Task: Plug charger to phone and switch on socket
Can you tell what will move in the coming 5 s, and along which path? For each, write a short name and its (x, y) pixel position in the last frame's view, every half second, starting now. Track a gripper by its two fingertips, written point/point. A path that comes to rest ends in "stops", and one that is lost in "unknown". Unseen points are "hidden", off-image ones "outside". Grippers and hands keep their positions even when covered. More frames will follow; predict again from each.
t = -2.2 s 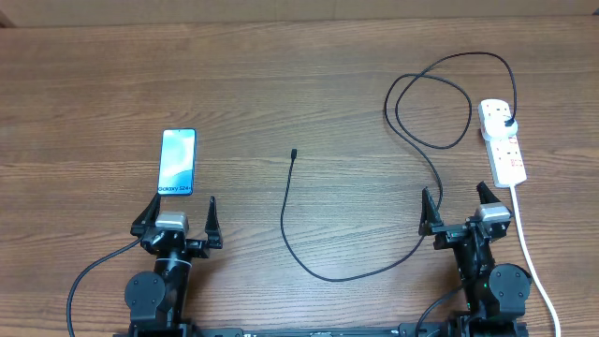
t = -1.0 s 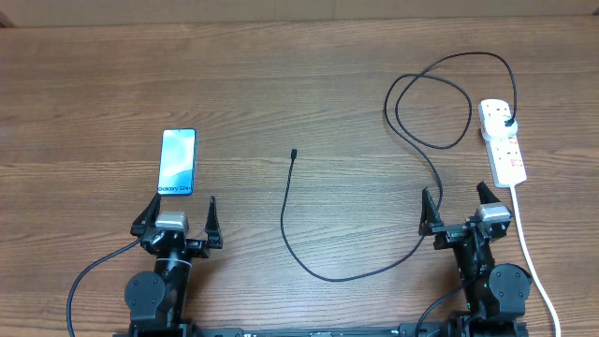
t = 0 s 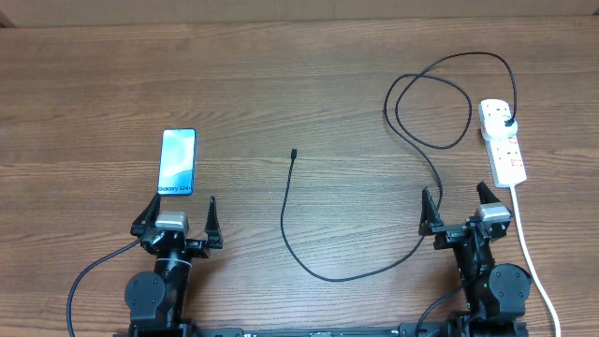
robot's left gripper: (161, 196)/(211, 198) (161, 196)/(211, 198) (161, 196)/(211, 198) (161, 196)/(211, 198) (161, 196)/(211, 198) (161, 196)/(211, 198) (161, 196)/(211, 198) (161, 196)/(211, 198) (155, 197)/(207, 198) (140, 176)/(195, 174) (137, 156)/(193, 154)
robot's right gripper: (427, 190)/(478, 184) (427, 190)/(478, 184) (427, 190)/(478, 184) (427, 190)/(478, 184) (427, 190)/(478, 184) (427, 190)/(478, 184) (427, 190)/(478, 184) (427, 190)/(478, 184) (427, 190)/(478, 183) (434, 188)/(486, 182) (442, 176)/(497, 171)

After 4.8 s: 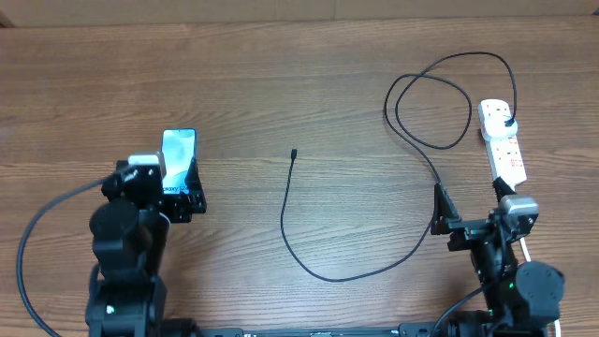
blue-screen smartphone: (177, 162) (177, 162) (177, 162) (177, 162) (177, 162) (178, 162) (179, 163) (179, 167) (191, 169) (208, 171) (212, 170)
robot's left gripper: (137, 164)/(192, 162) (147, 142)/(201, 142) (160, 133)/(208, 129) (152, 156)/(196, 149) (158, 173)/(199, 168) (157, 164)/(198, 159) (163, 162)/(197, 157) (163, 170)/(198, 163) (171, 174)/(206, 163) (195, 170)/(231, 165) (198, 167)/(232, 173)
robot's right gripper: (440, 184)/(495, 178) (436, 161)/(489, 158) (409, 149)/(452, 150) (399, 152)/(437, 155) (399, 155)/(437, 158) (399, 155)/(437, 158) (399, 156)/(437, 158) (399, 156)/(437, 158) (399, 153)/(437, 161) (399, 151)/(436, 163) (398, 153)/(434, 167)

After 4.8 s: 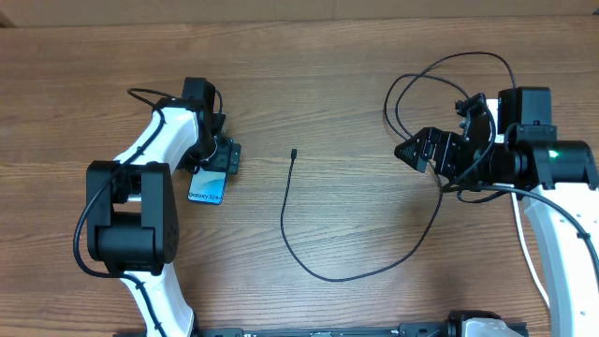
blue-screen smartphone: (212, 171) (213, 169) (215, 166) (218, 162) (218, 162) (217, 162) (215, 165) (216, 138) (248, 134) (269, 129) (281, 121)
robot's left gripper: (196, 169)/(233, 172) (199, 165)/(232, 171) (202, 160)/(234, 163) (199, 141)/(237, 139) (200, 154)/(241, 155) (198, 160)/(235, 162) (200, 162)/(232, 163) (201, 136)/(235, 132) (239, 138)/(265, 118) (261, 137)/(281, 110) (280, 130)/(292, 96)

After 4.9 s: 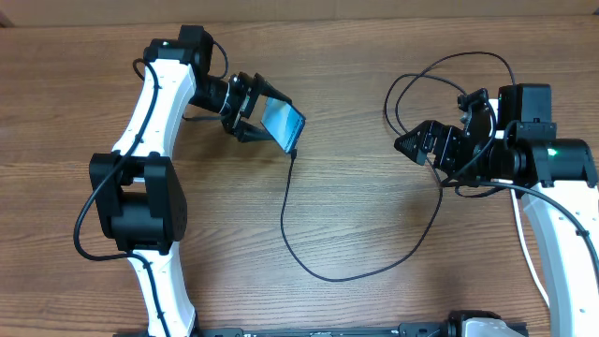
blue-screen smartphone: (280, 123) (285, 116) (290, 110) (288, 121) (284, 135) stops
robot's left gripper: (276, 132)/(289, 100) (289, 123)/(295, 86) (289, 122)/(295, 86) (281, 139)/(291, 106) (276, 150)/(287, 120) (280, 152)/(290, 122) stops
robot's right gripper: (398, 145)/(434, 161) (398, 145)/(434, 161) (398, 145)/(434, 161) (398, 139)/(433, 155) (365, 129)/(395, 143) (319, 131)/(339, 139) (314, 133)/(328, 139) (299, 134)/(312, 140) (300, 134)/(311, 139) (299, 138)/(307, 142) (300, 139)/(305, 141)

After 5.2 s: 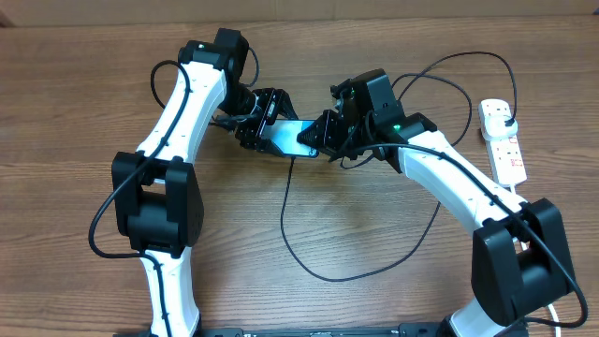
blue-screen smartphone: (286, 138) (300, 128) (313, 113) (325, 79) (333, 52) (324, 52) (320, 49) (319, 49) (317, 49) (318, 50) (310, 53)
robot's left gripper: (284, 151)/(294, 121) (283, 154)/(296, 118) (295, 131)/(309, 94) (313, 81)/(326, 48) (318, 57)/(327, 32) (317, 48)/(321, 37) (318, 44)/(319, 41) (318, 42)/(319, 42) (319, 43)/(319, 43) (320, 44)/(320, 43) (309, 42)/(309, 42)
robot's right gripper: (301, 139)/(304, 141) (303, 137)/(303, 137) (340, 111)/(340, 111) (355, 68)/(355, 68) (337, 61)/(337, 61) (329, 56)/(329, 56) (325, 56)/(324, 56) (324, 56)/(324, 56) (325, 52)/(324, 59) (320, 51)/(316, 76) (364, 59)/(363, 84)

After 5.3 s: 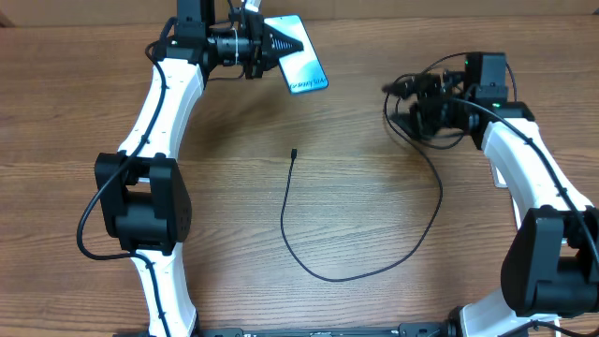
blue-screen smartphone: (296, 54) (280, 100) (253, 120) (249, 124) (229, 116) (218, 113) (217, 116) (212, 119) (205, 120) stops
robot's left gripper: (301, 48)/(301, 47) (285, 96)/(285, 96) (261, 115)/(261, 114) (257, 114)/(258, 114) (238, 113)/(238, 113) (223, 102)/(223, 102) (229, 111)/(229, 110) (207, 115)/(208, 114) stops
robot's right gripper: (384, 94)/(391, 117) (371, 135)/(387, 151) (350, 154)/(370, 163) (325, 149)/(343, 154) (308, 140)/(326, 146) (307, 140)/(323, 146) (307, 138)/(318, 142) (297, 154)/(307, 158) (285, 162)/(295, 166) stops

